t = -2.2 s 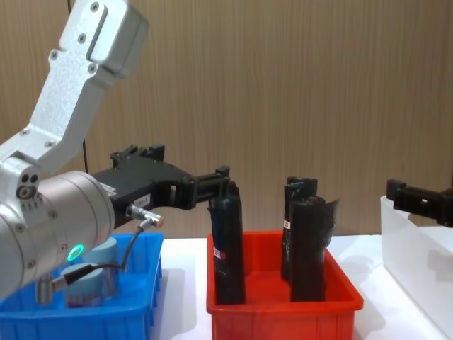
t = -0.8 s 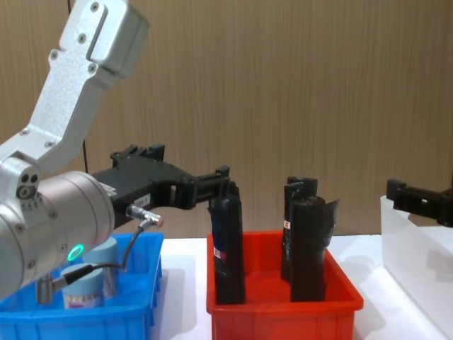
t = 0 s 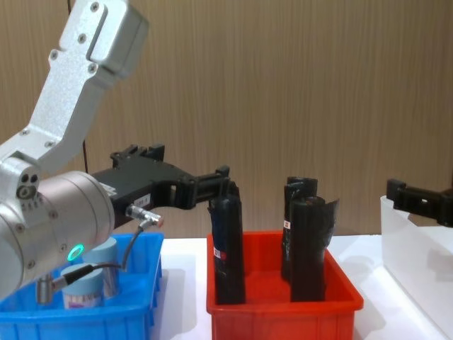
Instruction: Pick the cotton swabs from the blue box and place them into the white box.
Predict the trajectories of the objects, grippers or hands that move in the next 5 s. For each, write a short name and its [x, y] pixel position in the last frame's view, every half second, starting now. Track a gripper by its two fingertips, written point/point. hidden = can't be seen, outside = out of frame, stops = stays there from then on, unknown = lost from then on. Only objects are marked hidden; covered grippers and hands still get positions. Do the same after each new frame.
cotton swab jar with blue lid and colorful label: [84, 293] [84, 293] [84, 293] [84, 293] [84, 293] [84, 293] [84, 293] [77, 293] [72, 275] [98, 227] [145, 171]
left gripper: [159, 152]/[224, 175] [145, 160]/[210, 182] [96, 181]/[163, 198] [47, 212]/[113, 220] [44, 227]/[106, 234] [54, 244]/[110, 249] [62, 258]/[114, 263] [59, 265]/[101, 270] [59, 246]/[95, 250] [84, 195]/[121, 201] [126, 139]/[162, 146]

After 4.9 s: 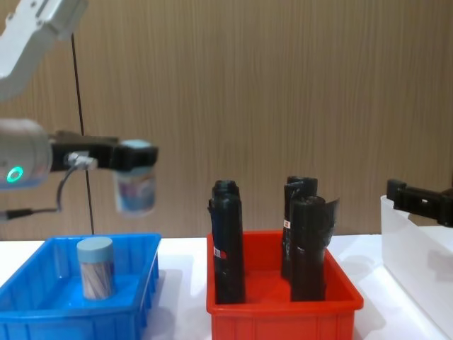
cotton swab jar with blue lid and colorful label: [134, 178] [181, 145] [211, 138] [246, 136] [270, 133] [278, 132] [281, 132] stops
left gripper: [117, 147]/[153, 155] [161, 111]/[195, 116] [192, 99]/[225, 102] [226, 94]/[261, 100] [250, 91]/[286, 96] [257, 90]/[294, 95] [261, 89]/[297, 95] stops
right gripper: [392, 189]/[452, 177] [392, 189]/[452, 177] [392, 189]/[452, 177] [392, 189]/[452, 177] [392, 189]/[452, 177] [377, 189]/[437, 173] [352, 188]/[411, 167] [326, 187]/[386, 163] [304, 181]/[363, 159] [291, 172]/[346, 153] [277, 167]/[330, 149]

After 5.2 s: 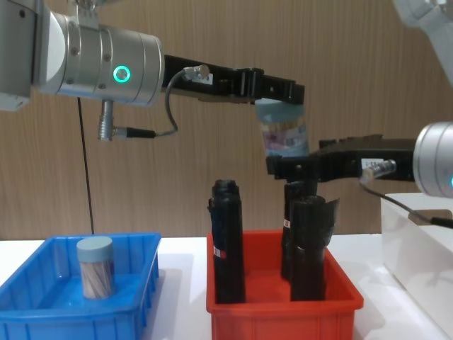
cotton swab jar with blue lid and colorful label: [282, 132] [282, 132] [282, 130] [285, 128] [288, 126] [329, 132] [380, 139] [435, 148] [452, 174] hidden hidden
left gripper: [263, 89]/[299, 95] [263, 89]/[299, 95] [263, 89]/[299, 95] [258, 91]/[302, 95] [253, 93]/[305, 94] stops
right gripper: [271, 165]/[324, 148] [262, 167]/[313, 149] [265, 161]/[304, 149] [268, 158]/[305, 147] [270, 155]/[307, 144] [311, 160]/[348, 149] [362, 166]/[398, 156] [416, 174]/[452, 164] [447, 193]/[452, 185] outside outside

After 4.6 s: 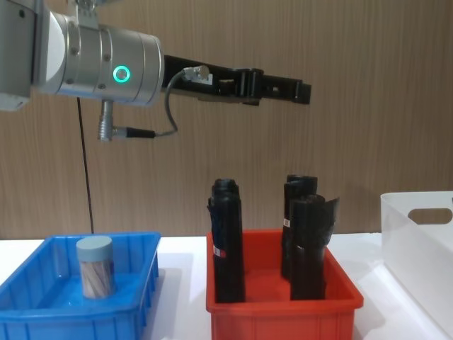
left gripper: [252, 93]/[306, 94] [252, 93]/[306, 94] [252, 93]/[306, 94] [240, 106]/[295, 110] [228, 118]/[285, 125] [216, 130]/[275, 140] [191, 140]/[253, 156] [166, 150]/[231, 172] [160, 152]/[225, 175] stops
right gripper: outside outside outside outside outside [446, 200]/[452, 191] [428, 199]/[452, 188] [411, 197]/[452, 185] [396, 191]/[452, 179] [383, 188]/[449, 176] [375, 194]/[438, 179]

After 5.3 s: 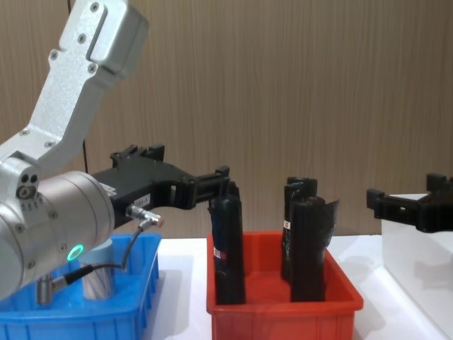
right gripper: [372, 198]/[432, 182] [368, 200]/[427, 183] [357, 201]/[414, 183] [340, 206]/[393, 185] [327, 212]/[378, 193] [321, 211]/[369, 196] [311, 208]/[356, 197] [300, 210]/[338, 200] [295, 210]/[332, 202] [296, 210]/[334, 202] [298, 210]/[337, 202]

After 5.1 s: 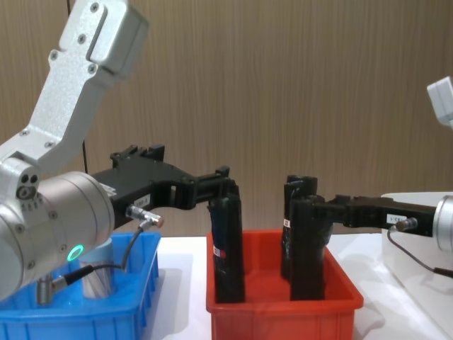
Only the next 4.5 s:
black garbage bag roll: [309, 255] [309, 254] [310, 252] [310, 251] [308, 235] [319, 196] [359, 145] [421, 112] hidden [452, 174]
right gripper: [298, 210]/[337, 202] [297, 213]/[331, 205] [297, 216]/[325, 207] [296, 218]/[320, 209] [296, 202]/[320, 193] [309, 163]/[334, 156] [351, 113]/[379, 108] [413, 79]/[433, 76] outside outside

